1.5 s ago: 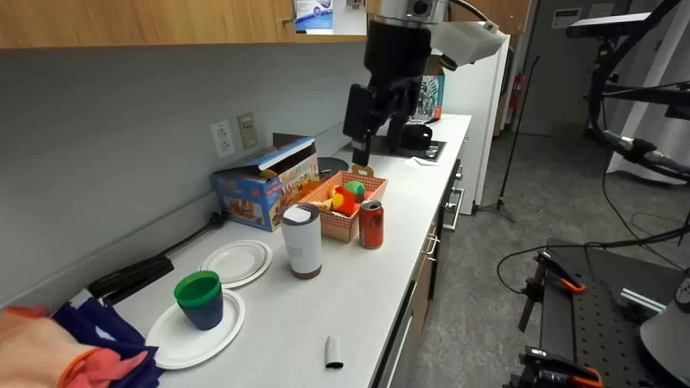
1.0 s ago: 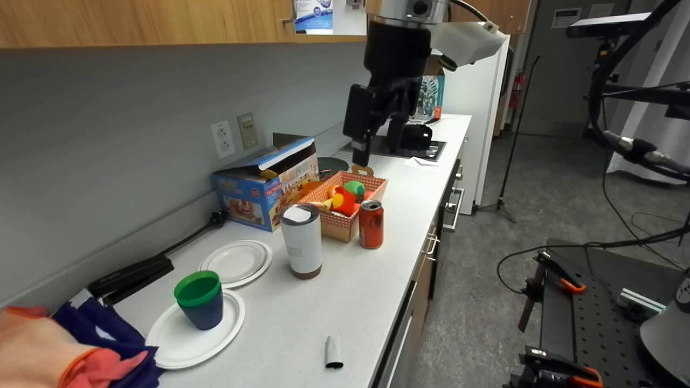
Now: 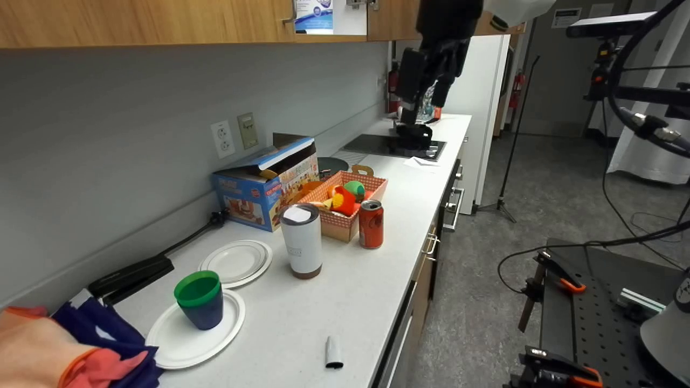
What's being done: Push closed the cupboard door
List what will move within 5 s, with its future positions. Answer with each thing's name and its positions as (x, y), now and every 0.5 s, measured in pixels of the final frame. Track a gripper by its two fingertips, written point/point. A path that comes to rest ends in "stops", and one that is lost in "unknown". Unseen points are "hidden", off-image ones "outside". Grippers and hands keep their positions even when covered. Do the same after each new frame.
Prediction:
black robot gripper: (408, 123)/(438, 106) (426, 98)/(459, 84) (444, 73)/(481, 63) (466, 39)/(507, 36) (489, 18)/(530, 19) outside outside outside outside outside outside

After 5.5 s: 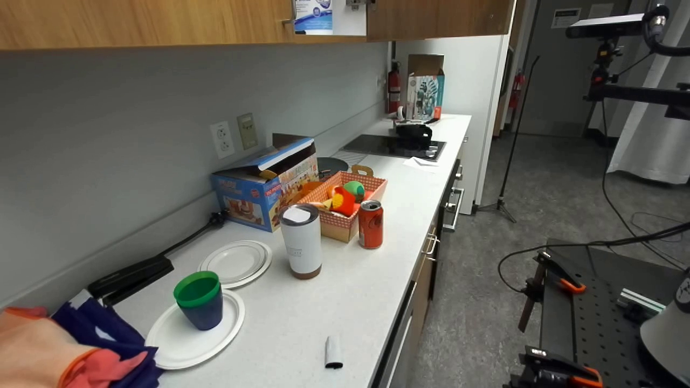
wooden cupboard door: (439, 18) (427, 18) (410, 18) (392, 19) (378, 19) (366, 19) (339, 20) stops

